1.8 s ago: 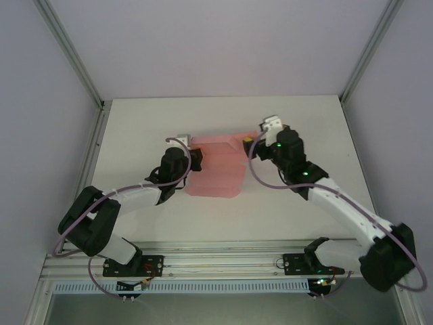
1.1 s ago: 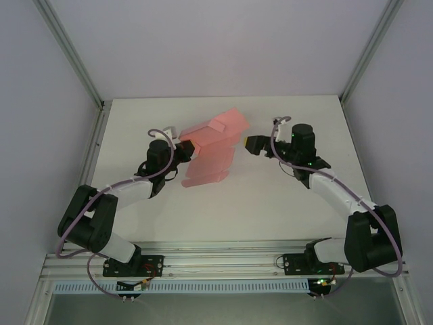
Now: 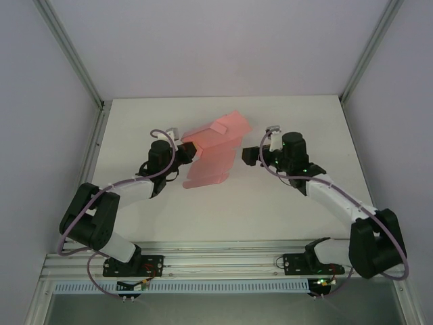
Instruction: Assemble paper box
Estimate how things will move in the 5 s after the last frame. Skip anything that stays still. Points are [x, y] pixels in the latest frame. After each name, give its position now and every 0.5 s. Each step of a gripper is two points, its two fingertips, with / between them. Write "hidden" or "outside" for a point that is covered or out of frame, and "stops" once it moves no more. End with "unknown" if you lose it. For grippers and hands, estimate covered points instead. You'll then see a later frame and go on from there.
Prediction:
pink paper box: [214, 147] [214, 156] [214, 164] [214, 168] [213, 172] [209, 170] [210, 167] [215, 162] [221, 158] [223, 164] [223, 170]
robot's left gripper: [194, 143]/[195, 142] [198, 146]/[199, 146] [198, 150]/[198, 150] [199, 151]/[199, 151] [200, 151]/[201, 151] [199, 149]/[200, 149] [195, 151]/[196, 151] [196, 151]/[197, 151] [194, 151]/[195, 151] [198, 157]/[199, 157] [201, 151]/[202, 151]
robot's right gripper: [244, 149]/[263, 146] [236, 140]/[254, 135] [232, 148]/[253, 141] [287, 131]/[311, 130] [243, 153]/[254, 144] [231, 165]/[240, 155] [225, 156]/[237, 146] [239, 137]/[240, 137] [239, 136]/[240, 136] [235, 145]/[247, 140] [247, 145]/[272, 136]

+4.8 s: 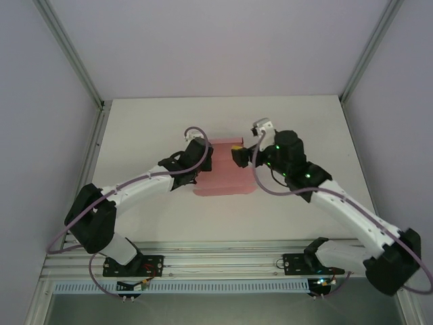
pink paper box: [224, 168] [221, 173] [219, 179] [217, 182] [217, 182] [211, 180] [215, 173] [218, 169] stops
robot's left gripper: [200, 152]/[202, 152] [210, 156]/[211, 157] [219, 166]/[219, 169] [225, 126]/[228, 152] [121, 139]/[146, 130] [125, 162]/[148, 151] [131, 159]/[153, 149] [160, 154]/[180, 153] [176, 147]/[191, 155] [195, 158]/[201, 166] [190, 159]/[196, 166]
robot's right gripper: [235, 145]/[258, 133] [264, 150]/[289, 145] [273, 159]/[300, 155] [278, 158]/[305, 156] [229, 164]/[244, 154] [223, 172]/[228, 168] [239, 173]/[240, 173] [237, 179]/[243, 179] [247, 162]/[265, 155] [242, 156]/[249, 148] [241, 155]/[247, 144]

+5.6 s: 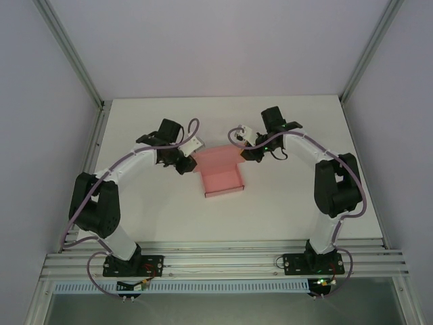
pink paper box: [221, 169] [216, 156] [216, 157] [216, 159] [214, 166] [212, 173] [210, 176] [214, 175] [217, 174] stops
robot's left gripper: [194, 163]/[195, 164] [195, 149]/[195, 149] [199, 142]/[200, 142] [199, 153]/[201, 153] [196, 167]/[200, 167] [176, 169]/[198, 170] [165, 163]/[188, 156] [178, 173]/[196, 169] [186, 172]/[199, 169] [184, 167]/[202, 164] [196, 170]/[202, 169]
robot's right gripper: [240, 154]/[241, 152] [236, 148]/[236, 147] [234, 142]/[234, 142] [234, 150]/[234, 150] [233, 164]/[233, 164] [230, 167]/[231, 167] [227, 175]/[231, 174] [219, 185]/[237, 177] [232, 172]/[255, 168] [233, 159]/[255, 160] [230, 169]/[250, 173]

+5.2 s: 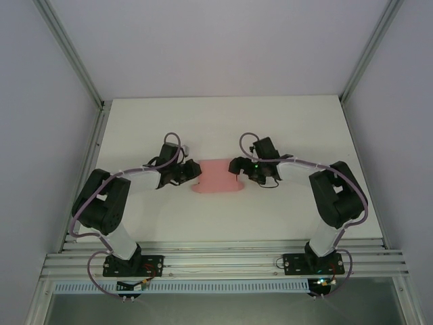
pink paper box: [217, 176] [214, 175] [213, 172] [223, 169] [232, 168] [232, 169] [232, 169] [231, 172] stops
robot's left gripper: [198, 170]/[200, 169] [196, 171]/[196, 170] [194, 170]/[195, 170] [187, 146]/[206, 151] [219, 160]/[227, 181] [222, 163]/[226, 177] [222, 163]/[224, 173] [222, 167]/[223, 178] stops
robot's right gripper: [230, 170]/[248, 176] [220, 167]/[231, 173] [219, 160]/[222, 164] [228, 157]/[232, 164] [244, 162]/[246, 171] [244, 166]/[245, 175] [265, 143]/[274, 162] [251, 155]/[258, 153] [249, 164]/[256, 161] [251, 165]/[251, 165] [249, 162]/[249, 162]

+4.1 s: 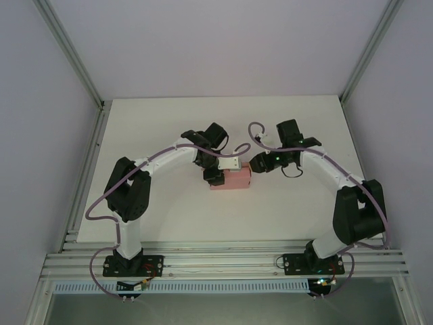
robot's left gripper: [222, 169]/[222, 180] [221, 168]/[222, 179] [222, 166]/[224, 177] [222, 165]/[224, 176] [221, 165]/[223, 176] [221, 166]/[224, 176] [224, 165]/[226, 176] [225, 165]/[227, 176] [226, 165]/[227, 175] [224, 162]/[228, 175] [213, 142]/[224, 165]

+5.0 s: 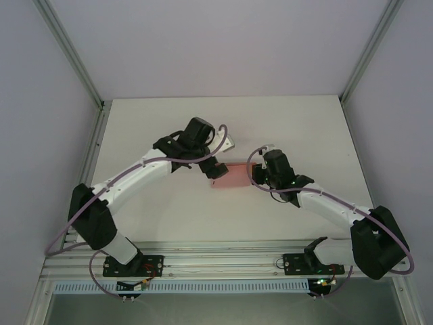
pink paper box: [232, 175] [231, 174] [229, 174] [228, 173] [227, 174] [228, 177] [228, 179] [228, 179] stops
robot's left gripper: [212, 142]/[224, 165] [206, 154]/[213, 162] [211, 160]/[211, 160] [211, 157]/[211, 157] [210, 159]/[210, 159] [208, 167]/[208, 167] [208, 169]/[209, 169] [198, 179]/[216, 181] [195, 173]/[215, 163] [198, 176]/[214, 164] [204, 172]/[212, 165]
robot's right gripper: [255, 167]/[255, 167] [254, 168]/[254, 168] [252, 167]/[252, 167] [250, 169]/[250, 169] [249, 168]/[249, 168] [248, 170]/[248, 170] [248, 172]/[248, 172] [248, 171]/[248, 171] [248, 172]/[248, 172] [247, 172]/[247, 172] [244, 174]/[247, 174]

